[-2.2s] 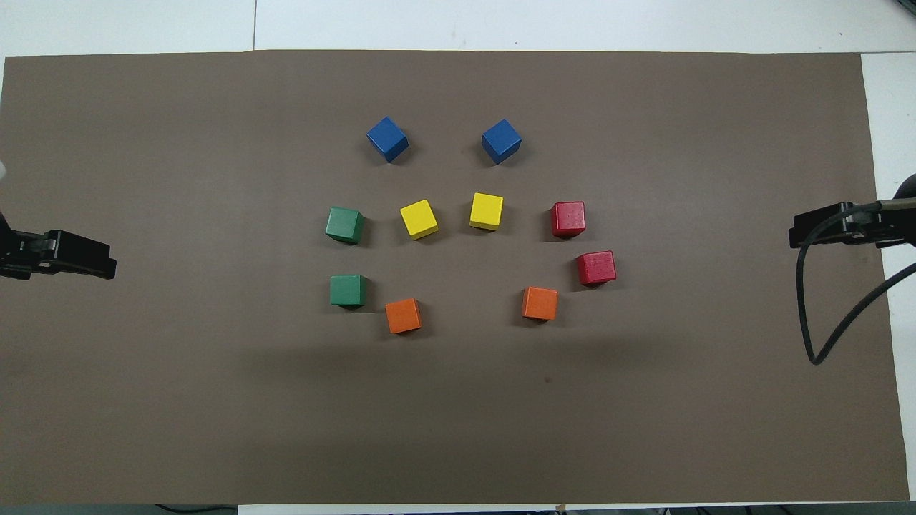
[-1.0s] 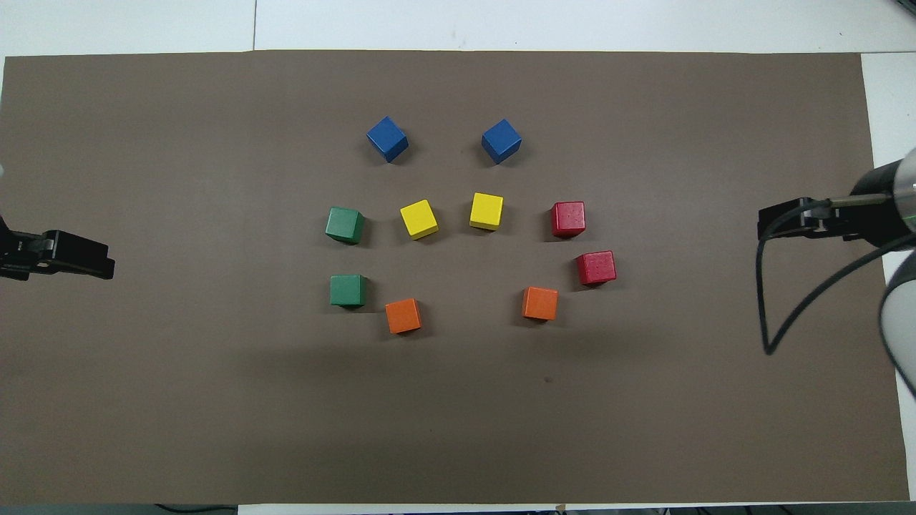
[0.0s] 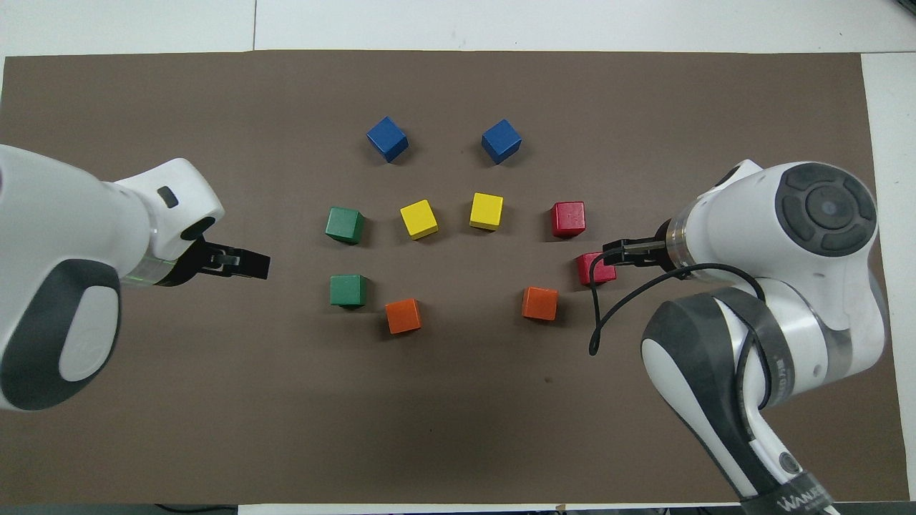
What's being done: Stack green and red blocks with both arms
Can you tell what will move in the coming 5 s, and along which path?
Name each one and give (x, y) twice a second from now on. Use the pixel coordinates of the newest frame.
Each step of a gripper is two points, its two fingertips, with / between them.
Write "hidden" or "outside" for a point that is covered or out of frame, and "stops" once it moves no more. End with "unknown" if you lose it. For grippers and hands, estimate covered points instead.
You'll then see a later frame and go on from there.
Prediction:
green block: (346, 290) (346, 290) (346, 290) (346, 290) (346, 290) (346, 290) (346, 292) (312, 282) (194, 271) (91, 289) (77, 304)
red block: (595, 267) (595, 267) (595, 267) (595, 267) (596, 267) (607, 263) (671, 241) (720, 227) stops
robot's left gripper: (257, 267)/(192, 259) (328, 254)/(273, 250) (344, 260)/(291, 258) (358, 270)/(307, 269) (367, 277)/(317, 275) (374, 282)/(326, 279) (366, 289)/(338, 287) (347, 278)/(317, 277) (221, 256)/(184, 259) (100, 286)/(63, 286) (95, 304)/(62, 304)
robot's right gripper: (679, 255)/(618, 256) (657, 256)/(601, 258) (635, 256)/(582, 256) (630, 261)/(579, 261) (626, 263)/(576, 263) (614, 268)/(585, 268) (697, 230)/(666, 233) (737, 223)/(707, 226) (734, 224)/(705, 227) (730, 221)/(701, 224) (738, 220)/(695, 224)

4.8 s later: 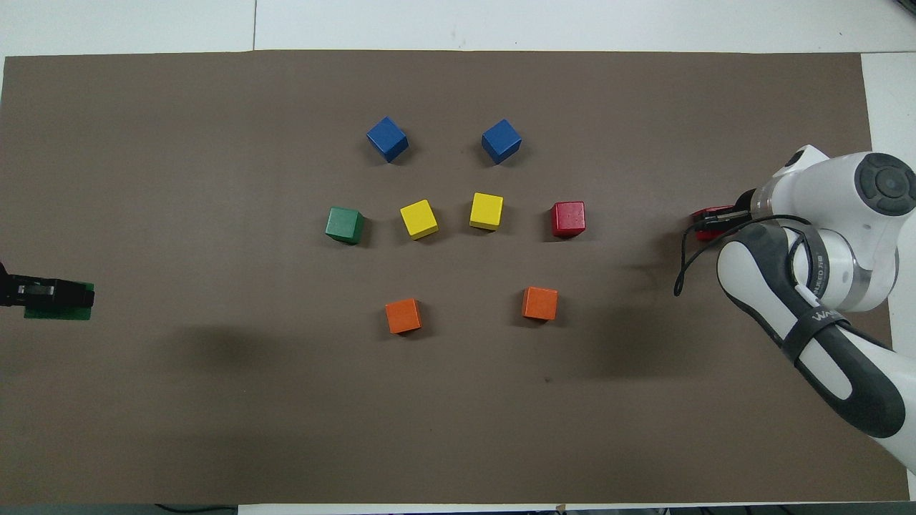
green block: (59, 300) (94, 307) (124, 300) (138, 299) stops
red block: (568, 217) (568, 217) (568, 217) (568, 217) hidden (568, 217) (570, 220) (646, 192) (710, 200) (739, 214) (735, 217)
robot's left gripper: (85, 298)/(49, 297) (119, 302)/(87, 301) (148, 291)/(119, 290) (155, 294)/(127, 294) (157, 295)/(128, 296) (147, 276)/(96, 275) (200, 212)/(142, 208) (301, 203)/(246, 196) (353, 211)/(304, 200) (364, 217)/(317, 204) (368, 226)/(322, 213)
robot's right gripper: (729, 220)/(700, 223) (756, 218)/(704, 223) (715, 177)/(653, 176) (620, 157)/(564, 155) (591, 180)/(540, 180) (596, 207)/(547, 208) (590, 212)/(549, 213) (650, 177)/(617, 177) (765, 192)/(734, 197) (752, 208)/(722, 213) (748, 209)/(718, 214)

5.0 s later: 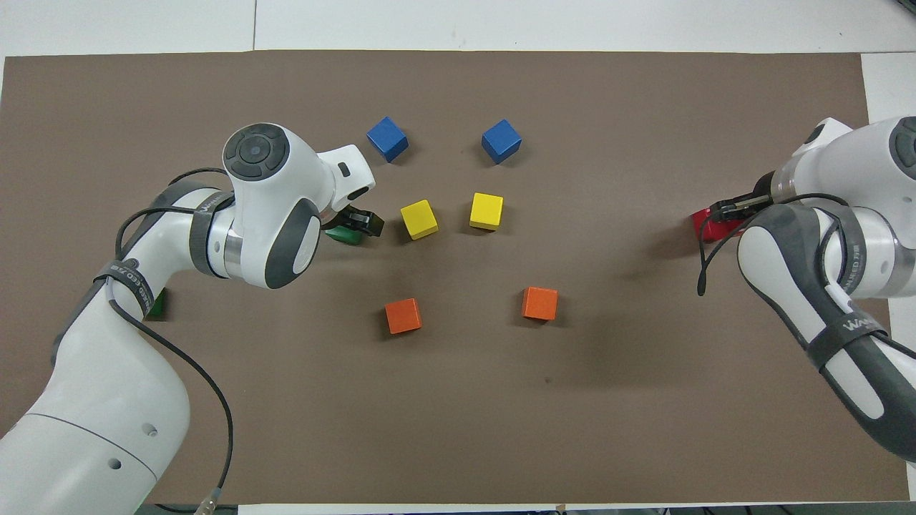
green block: (343, 225) (345, 227) (317, 215) (185, 224) (98, 245) (100, 269) (111, 279) (109, 285) (114, 288) stops
robot's left gripper: (368, 227)/(322, 214) (362, 233)/(334, 225) (337, 221)/(309, 214) (213, 229)/(180, 225) (101, 256)/(69, 252) (124, 274)/(94, 272) (131, 284)/(102, 282) (130, 288)/(100, 287) (135, 293)/(106, 292) (137, 294)/(107, 293) (140, 293)/(89, 291)
robot's right gripper: (748, 209)/(718, 214) (747, 208)/(717, 214) (749, 209)/(715, 215) (766, 204)/(712, 213) (804, 193)/(740, 206) (824, 218)/(755, 226) (853, 235)/(780, 238) (892, 239)/(812, 241) (898, 240)/(818, 241) stops

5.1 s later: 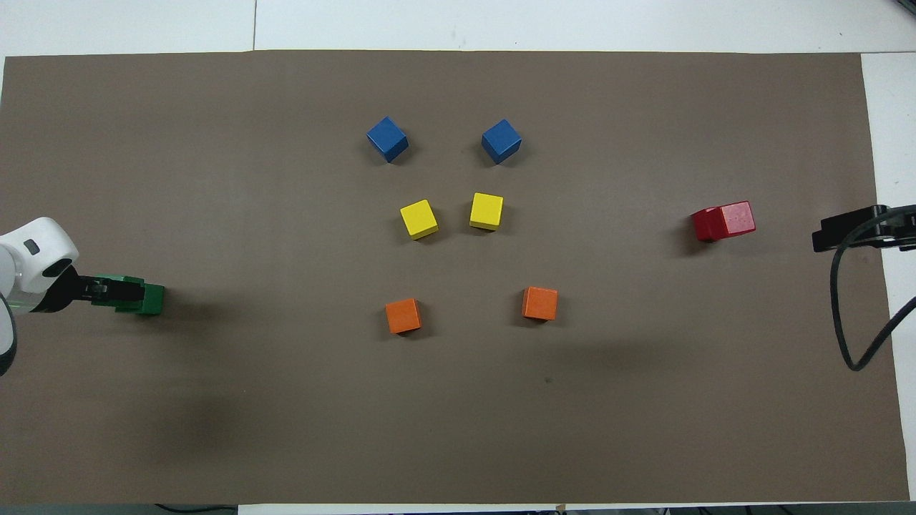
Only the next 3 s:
robot's left gripper: (136, 291)/(84, 289) (65, 259)/(1, 256) (36, 238)/outside (31, 235)/outside (50, 240)/outside (44, 245)/outside (44, 246)/outside

